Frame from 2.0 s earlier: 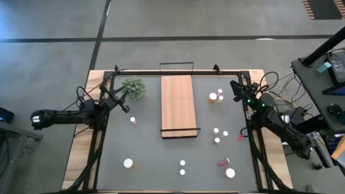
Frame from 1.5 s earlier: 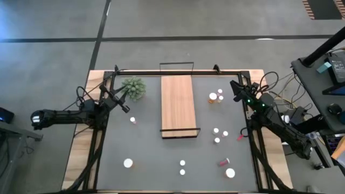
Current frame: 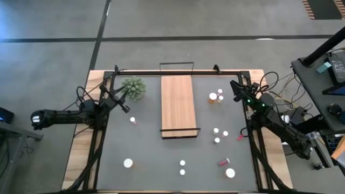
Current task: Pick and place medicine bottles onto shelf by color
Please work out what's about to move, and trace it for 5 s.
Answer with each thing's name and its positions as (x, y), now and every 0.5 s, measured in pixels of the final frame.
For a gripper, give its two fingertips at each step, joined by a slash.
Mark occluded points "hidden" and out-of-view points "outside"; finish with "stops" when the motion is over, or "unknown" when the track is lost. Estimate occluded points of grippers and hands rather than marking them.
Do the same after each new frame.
robot's right gripper: (226, 83)/(228, 83) (226, 83)/(228, 83) (226, 83)/(228, 83) (226, 83)/(228, 83) (226, 83)/(228, 83) (227, 83)/(228, 82) (233, 77)/(233, 77) (235, 70)/(237, 68) (221, 72)/(224, 71) (224, 78)/(228, 78) (222, 85)/(227, 84)

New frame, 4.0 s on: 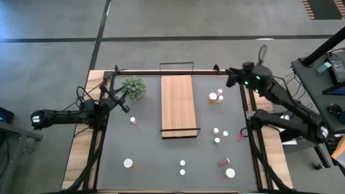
robot's right gripper: (221, 72)/(224, 71) (224, 78)/(228, 78) (222, 85)/(227, 84) (218, 90)/(223, 91) (216, 91)/(220, 93) (212, 92)/(216, 93) (214, 90)/(219, 91) (217, 90)/(222, 91) (216, 91)/(225, 93) (215, 91)/(223, 94) (215, 91)/(221, 93)

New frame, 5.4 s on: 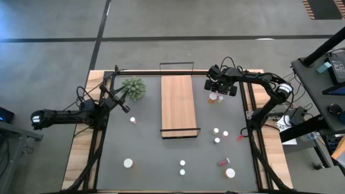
small pink medicine bottle: (217, 93) (215, 88) (206, 84) (197, 79) (187, 79) (180, 81) stops
robot's right gripper: (215, 92)/(219, 93) (213, 87)/(216, 89) (205, 82)/(209, 83) (194, 81)/(197, 81) (185, 81)/(188, 80) (178, 81)/(181, 80) (177, 81)/(180, 80) (176, 81)/(180, 80) (175, 81)/(180, 80) (180, 78)/(186, 76) (198, 75)/(205, 74)

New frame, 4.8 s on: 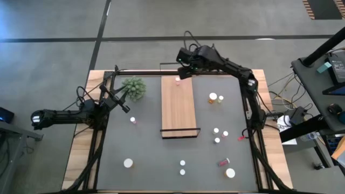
small pale yellow medicine bottle: (220, 99) (220, 99) (220, 99) (220, 99) (220, 99) (220, 99) (220, 99) (220, 99) (219, 94) (216, 84) (196, 82)
robot's right gripper: (192, 74)/(199, 72) (208, 81)/(215, 82) (214, 92)/(220, 94) (219, 96)/(225, 99) (220, 94)/(227, 102) (219, 95)/(225, 103) (220, 96)/(224, 102) (220, 97)/(222, 100) (220, 93)/(222, 96) (212, 80)/(215, 82) (193, 80)/(197, 81)

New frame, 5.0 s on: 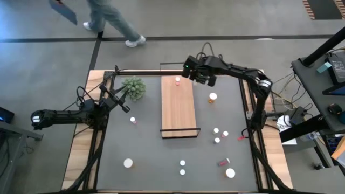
small pale yellow medicine bottle: (196, 82) (185, 85) (178, 89) stops
robot's right gripper: (193, 80)/(197, 81) (182, 84)/(186, 85) (177, 88)/(181, 89) (176, 91)/(180, 91) (176, 93)/(180, 93) (176, 91)/(180, 91) (176, 90)/(180, 90) (175, 90)/(180, 90) (174, 87)/(183, 88) (187, 85)/(198, 86) (205, 97)/(216, 100)

